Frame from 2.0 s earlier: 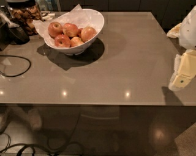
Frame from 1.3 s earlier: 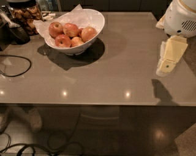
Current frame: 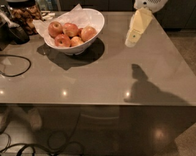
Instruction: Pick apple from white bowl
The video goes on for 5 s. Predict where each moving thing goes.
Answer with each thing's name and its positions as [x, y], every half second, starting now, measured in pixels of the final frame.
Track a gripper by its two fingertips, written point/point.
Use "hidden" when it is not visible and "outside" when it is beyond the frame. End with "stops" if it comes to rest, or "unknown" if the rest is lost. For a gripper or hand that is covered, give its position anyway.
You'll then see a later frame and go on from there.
robot gripper: [129, 45]/[130, 40] [120, 42]/[121, 36] [111, 36]/[112, 31] [102, 29]/[103, 25] [93, 22]/[95, 19] [88, 22]/[90, 19] [85, 23]/[86, 20] [83, 25]/[84, 22] [83, 28]/[84, 25] [83, 32]/[84, 27] [83, 34]/[84, 29]

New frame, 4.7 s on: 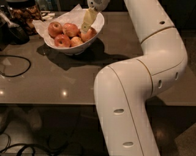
red-yellow apple: [89, 34] [89, 34] [89, 34] [89, 34] [89, 34] [89, 34] [89, 34] [88, 34] [88, 34] [88, 34] [88, 30]
robot gripper: [83, 32]/[84, 28] [83, 34]/[83, 29] [82, 36]/[83, 30] [82, 37]/[84, 31] [82, 38]/[84, 32] [84, 39]/[85, 33] [85, 41]/[86, 34] [86, 42]/[87, 34] [86, 41]/[87, 34] [85, 40]/[87, 34] [85, 34]/[87, 29]

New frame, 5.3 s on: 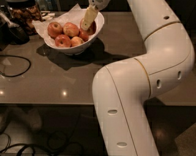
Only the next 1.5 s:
red-yellow apple: [88, 27] [86, 23] [82, 20] [76, 17]
robot gripper: [84, 29]/[87, 25] [82, 25]/[85, 21] [78, 22]/[82, 18] [73, 19]/[77, 16]

